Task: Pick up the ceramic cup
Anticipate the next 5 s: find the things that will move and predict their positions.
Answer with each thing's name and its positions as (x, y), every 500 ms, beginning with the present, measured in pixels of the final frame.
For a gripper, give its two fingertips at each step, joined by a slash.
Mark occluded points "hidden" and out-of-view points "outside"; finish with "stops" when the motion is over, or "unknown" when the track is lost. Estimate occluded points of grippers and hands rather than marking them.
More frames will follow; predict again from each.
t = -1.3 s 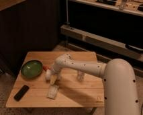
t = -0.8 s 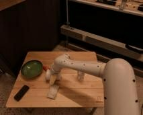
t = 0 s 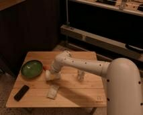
white cup: (53, 75) (47, 78) (45, 82) (45, 83) (46, 79) (46, 75) (48, 72) (49, 70) stops
robot's right gripper: (49, 75)/(48, 72) (49, 74)/(48, 71) (50, 80)/(49, 69) (53, 77)/(52, 63) (55, 77)/(54, 63) (49, 82)/(47, 68) (48, 80)/(47, 66) (48, 78)/(49, 65) (47, 76)/(49, 64) (46, 75)/(48, 63) (46, 75)/(49, 63)

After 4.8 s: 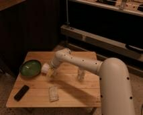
robot's right gripper: (46, 75)/(49, 63) (46, 75)/(48, 64) (46, 73)/(48, 67) (47, 70)/(47, 69) (47, 68)/(47, 68) (47, 69)/(47, 69) (48, 69)/(48, 69) (48, 69)/(48, 68) (48, 68)/(48, 68) (50, 68)/(51, 67) (51, 68)/(51, 67)

